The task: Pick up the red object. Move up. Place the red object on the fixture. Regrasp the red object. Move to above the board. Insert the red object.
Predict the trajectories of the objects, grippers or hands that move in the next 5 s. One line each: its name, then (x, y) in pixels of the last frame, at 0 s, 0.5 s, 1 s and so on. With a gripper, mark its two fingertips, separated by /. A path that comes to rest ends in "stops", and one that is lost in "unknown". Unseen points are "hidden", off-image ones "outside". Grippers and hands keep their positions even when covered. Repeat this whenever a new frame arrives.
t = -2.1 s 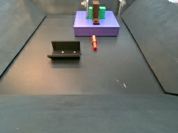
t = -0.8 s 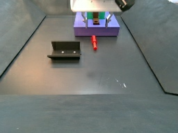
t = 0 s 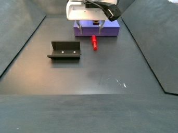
red peg: (94, 42) (94, 42) (94, 42) (94, 42) (94, 43) (94, 41) (94, 34) (91, 34) (82, 29) (76, 27) (72, 34)
gripper: (81, 33)/(98, 33) (83, 38)/(99, 37) (87, 38)/(95, 38) (89, 38)/(96, 38) (89, 39)/(96, 38) (89, 38)/(97, 38) (89, 29)/(97, 29) (86, 29)/(94, 29) (77, 23)/(85, 22) (70, 19)/(79, 19) (66, 26)/(75, 26)

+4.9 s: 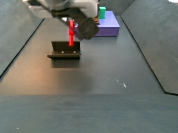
red peg: (72, 32) (71, 38) (70, 44) (69, 45) (69, 44) (68, 44) (67, 44) (70, 44) (70, 43) stops
gripper: (66, 24)/(75, 24) (66, 29)/(74, 30) (65, 35)/(73, 35) (64, 34)/(72, 34) (64, 35)/(73, 35) (62, 34)/(71, 34) (61, 33)/(70, 33) (62, 34)/(71, 34) (55, 30)/(75, 30) (57, 20)/(78, 21) (56, 16)/(77, 19)

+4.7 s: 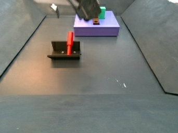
red peg: (70, 43) (70, 43) (70, 43) (70, 43) (70, 43) (70, 43) (70, 43) (70, 43) (69, 43) (69, 43) (66, 36)
gripper: (58, 16)/(79, 18) (55, 19)/(77, 23) (53, 21)/(75, 26) (53, 22)/(76, 26) (54, 19)/(77, 23) (56, 17)/(78, 22) (59, 32)/(79, 36) (60, 33)/(79, 37) (67, 35)/(75, 37) (65, 34)/(74, 36) (63, 34)/(72, 36)

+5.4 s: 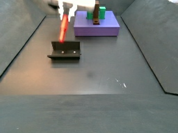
red peg: (63, 28) (56, 0) hidden hidden hidden hidden (98, 1) (98, 6) (97, 9) (97, 12) (96, 15)
gripper: (60, 21)/(70, 23) outside outside outside outside outside outside outside (93, 0)/(101, 1) (93, 3)/(100, 3) (92, 8)/(99, 8)

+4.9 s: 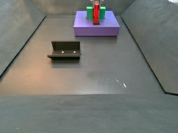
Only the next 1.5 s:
red peg: (97, 14) (96, 16) (96, 16) (97, 18)
gripper: (92, 7)/(99, 7) (91, 9)/(99, 9) (92, 9)/(99, 10) (92, 12)/(100, 12)

